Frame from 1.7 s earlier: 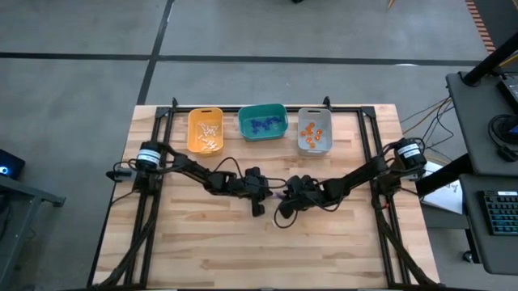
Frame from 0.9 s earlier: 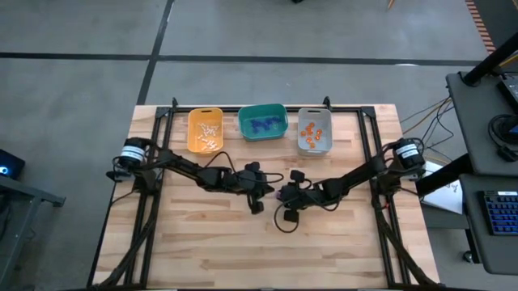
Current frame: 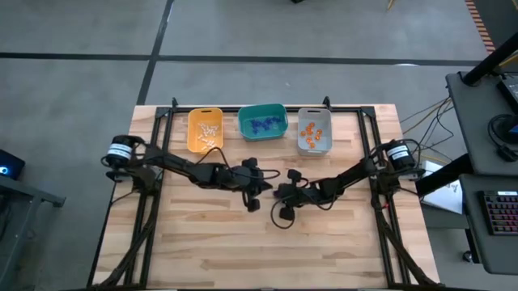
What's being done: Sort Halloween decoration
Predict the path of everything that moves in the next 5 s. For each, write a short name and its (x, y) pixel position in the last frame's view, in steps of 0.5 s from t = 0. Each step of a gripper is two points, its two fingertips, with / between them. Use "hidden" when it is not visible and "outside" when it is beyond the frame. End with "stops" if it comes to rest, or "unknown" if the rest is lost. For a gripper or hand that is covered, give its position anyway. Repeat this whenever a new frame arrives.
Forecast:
robot's left gripper: (272, 187)/(272, 187) (260, 182)/(260, 182) (244, 175)/(244, 175) (244, 173)/(244, 173) (246, 175)/(246, 175) (250, 194)/(250, 194) (254, 206)/(254, 206) stops
robot's right gripper: (275, 193)/(275, 193) (268, 184)/(268, 184) (260, 138)/(260, 138) (265, 114)/(265, 114) (262, 112)/(266, 109) (265, 143)/(267, 139) (280, 202)/(282, 197) (280, 219)/(282, 216) (276, 223)/(278, 220) (272, 224)/(275, 221) (272, 222)/(274, 219)

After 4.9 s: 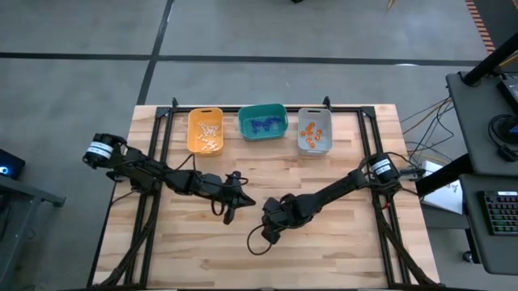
small white toy bone: hidden hidden hidden (225, 155) (223, 136) (221, 130) (212, 132) (209, 134) (206, 138) stops
robot's left gripper: (255, 204)/(255, 204) (257, 202)/(257, 202) (253, 202)/(253, 202) (232, 180)/(232, 180) (229, 176)/(229, 176) (225, 170)/(225, 170) (224, 166)/(224, 166) (224, 166)/(224, 166) (225, 164)/(225, 164) (227, 162)/(227, 162) (226, 167)/(226, 167)
robot's right gripper: (272, 222)/(274, 219) (273, 220)/(273, 220) (258, 206)/(258, 206) (227, 165)/(227, 165) (225, 135)/(225, 135) (223, 129)/(223, 129) (213, 131)/(213, 131) (207, 135)/(207, 135) (207, 137)/(207, 135) (206, 140)/(207, 136) (211, 141)/(211, 137)

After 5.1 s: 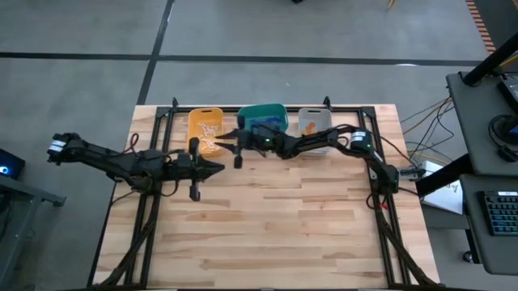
robot's left gripper: (225, 167)/(225, 167) (216, 162)/(216, 162) (211, 159)/(211, 159) (212, 160)/(212, 160) (210, 155)/(210, 155) (193, 152)/(193, 152) (203, 165)/(203, 165) (206, 164)/(206, 164) stops
robot's right gripper: (215, 141)/(216, 137) (251, 143)/(251, 140) (284, 147)/(285, 143) (309, 150)/(310, 146) (317, 150)/(318, 147) (320, 152)/(321, 149) (324, 155)/(324, 152) (326, 157)/(327, 154) (326, 157)/(326, 154) (326, 157)/(326, 155) (325, 168)/(325, 165)

